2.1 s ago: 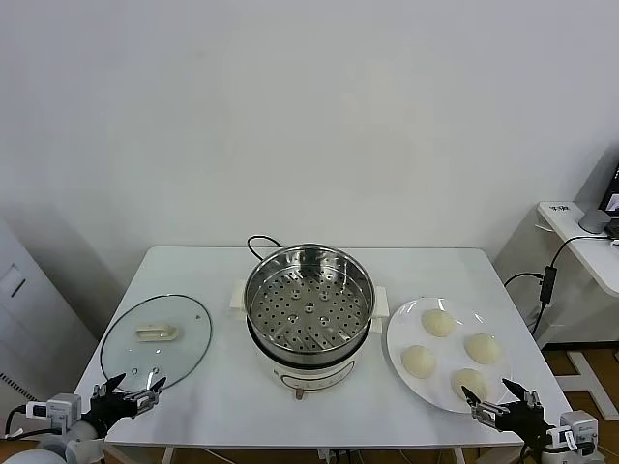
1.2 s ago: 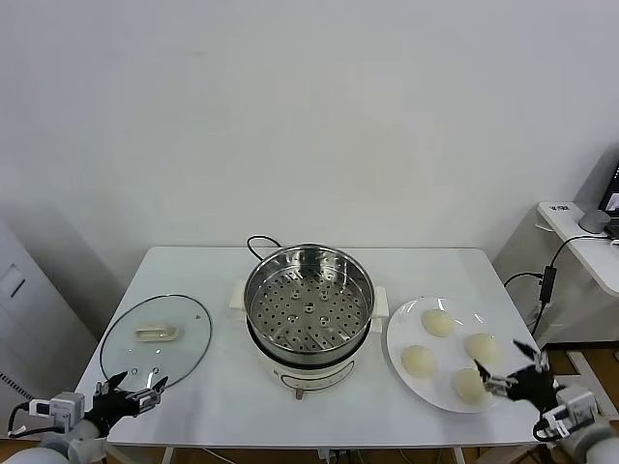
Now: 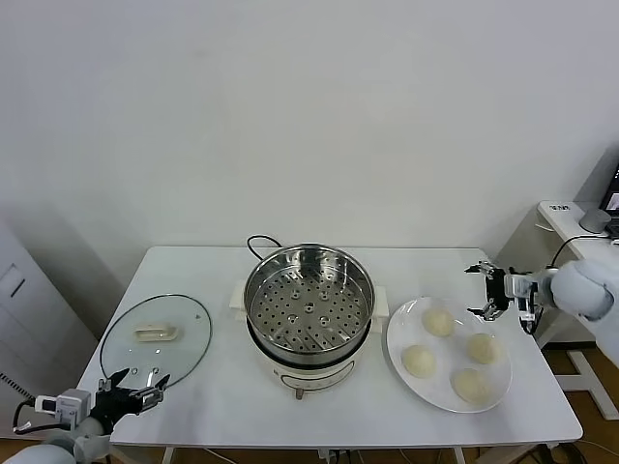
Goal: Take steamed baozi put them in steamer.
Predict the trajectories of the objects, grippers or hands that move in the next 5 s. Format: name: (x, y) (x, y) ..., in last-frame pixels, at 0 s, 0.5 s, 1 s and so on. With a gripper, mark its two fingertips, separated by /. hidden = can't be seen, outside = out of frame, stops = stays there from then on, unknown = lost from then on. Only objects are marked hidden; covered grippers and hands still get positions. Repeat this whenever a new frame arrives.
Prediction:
white steamed baozi: (438, 323) (438, 323) (438, 323) (438, 322) (437, 321) (402, 293) (367, 266) (332, 238) (317, 257) (314, 271) (312, 280)
robot's right gripper: (468, 279)/(470, 314) (457, 305)/(464, 339) (444, 306)/(454, 339) (435, 308)/(444, 336) (434, 314)/(440, 331) (437, 288)/(444, 305) (382, 240)/(395, 257) (316, 240)/(334, 250) (308, 264)/(327, 268) (302, 276)/(320, 278) (297, 282)/(325, 285)

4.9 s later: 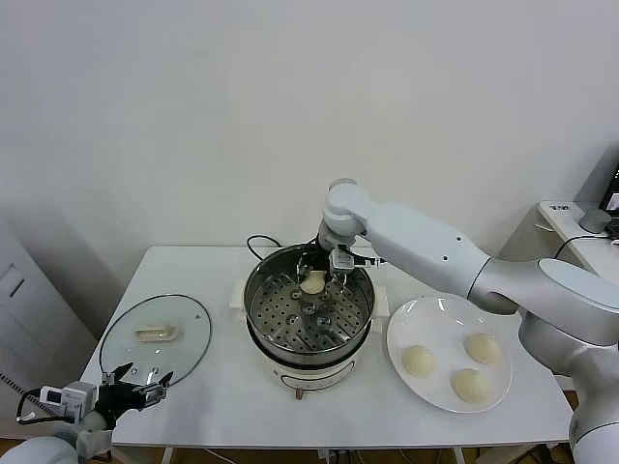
white steamed baozi: (419, 361) (419, 361) (419, 361) (419, 361) (419, 361) (419, 361) (419, 361) (416, 360) (424, 345) (411, 295) (358, 286)
robot's right gripper: (300, 283)/(324, 285) (303, 270)/(338, 276) (356, 262)/(391, 281) (410, 283)/(435, 314) (422, 314)/(439, 348) (422, 331)/(436, 365) (418, 346)/(431, 378) (417, 356)/(424, 376) (423, 335)/(431, 355) (403, 285)/(410, 306) (350, 261)/(353, 283)

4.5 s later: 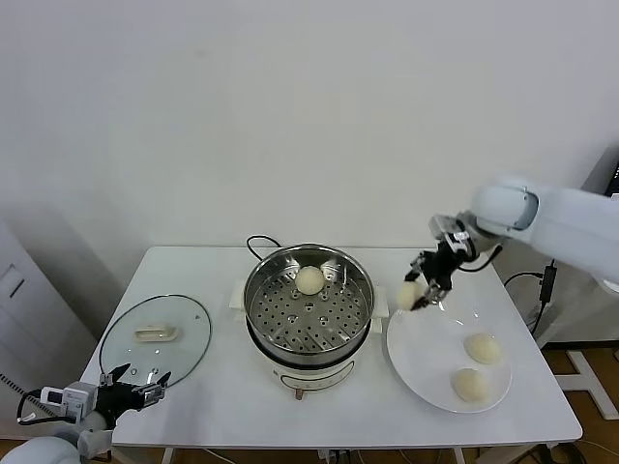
white steamed baozi: (411, 295) (358, 286) (305, 276) (283, 290) (279, 299) stops
robot's right gripper: (403, 285)/(410, 306) (350, 261)/(353, 283) (306, 273)/(308, 294) (289, 286)/(289, 307) (285, 292)/(285, 316) (294, 275)/(295, 309) (378, 260)/(388, 295) (448, 293)/(463, 329) (464, 325)/(482, 361) (466, 350)/(486, 388) (470, 363)/(490, 401)

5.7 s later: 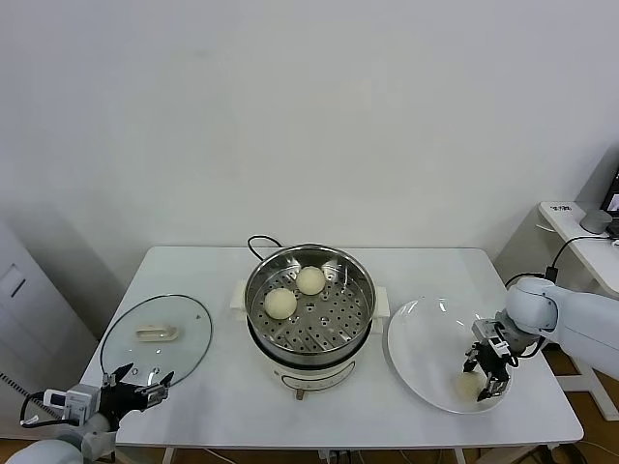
white steamed baozi: (470, 385) (466, 362) (425, 289) (349, 264) (314, 305) (309, 332) (309, 337) stops
robot's right gripper: (470, 377)/(482, 401) (465, 355)/(476, 376) (414, 267)/(425, 287) (334, 259)/(351, 275) (302, 309)/(325, 317) (299, 336)/(322, 337) (291, 331)/(330, 332) (323, 269)/(360, 285) (414, 258)/(443, 285) (472, 285)/(494, 316) (479, 309)/(498, 342)

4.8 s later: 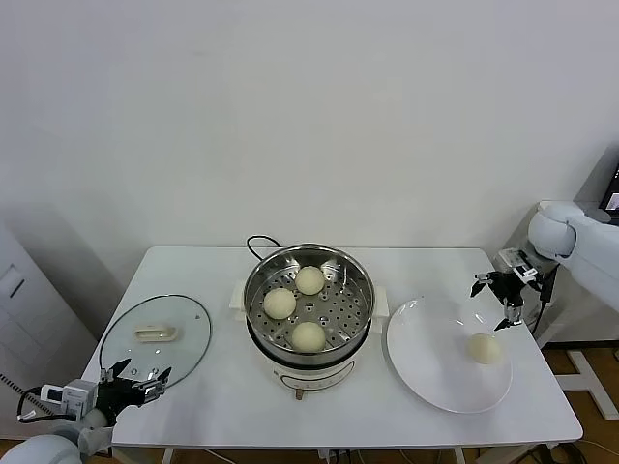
white steamed baozi: (483, 348) (483, 348) (483, 348) (482, 348) (474, 331) (442, 305) (393, 272) (361, 277) (340, 291) (340, 298) (341, 302)
robot's right gripper: (477, 300)/(497, 332) (481, 320)/(499, 353) (479, 333)/(495, 362) (480, 342)/(491, 361) (481, 334)/(491, 352) (443, 288)/(452, 307) (392, 260)/(397, 279) (354, 266)/(357, 286) (346, 287)/(348, 306) (346, 288)/(349, 316) (345, 257)/(342, 289)

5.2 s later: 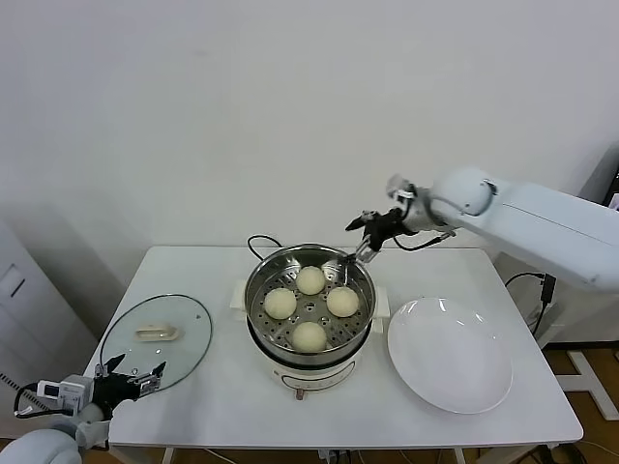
glass lid with cream handle: (156, 344) (156, 344) (156, 344) (156, 344) (156, 344) (156, 344) (156, 344) (156, 344) (152, 335) (142, 312) (135, 298)
robot's left gripper: (123, 359)/(162, 365) (123, 353)/(162, 358) (107, 343)/(147, 356) (102, 336)/(133, 359) (120, 332)/(136, 357) (139, 322)/(145, 344) (144, 316)/(148, 338) (147, 306)/(151, 328) (150, 309)/(152, 320) (137, 296)/(138, 298) (135, 258)/(135, 260)
robot's right gripper: (352, 232)/(344, 263) (384, 190)/(360, 212) (441, 217)/(411, 227) (482, 269)/(448, 274) (485, 294)/(452, 297) (485, 304)/(452, 307) (483, 307)/(449, 310) (484, 309)/(450, 312) (480, 307)/(447, 311) (481, 303)/(448, 308) (483, 301)/(449, 305)

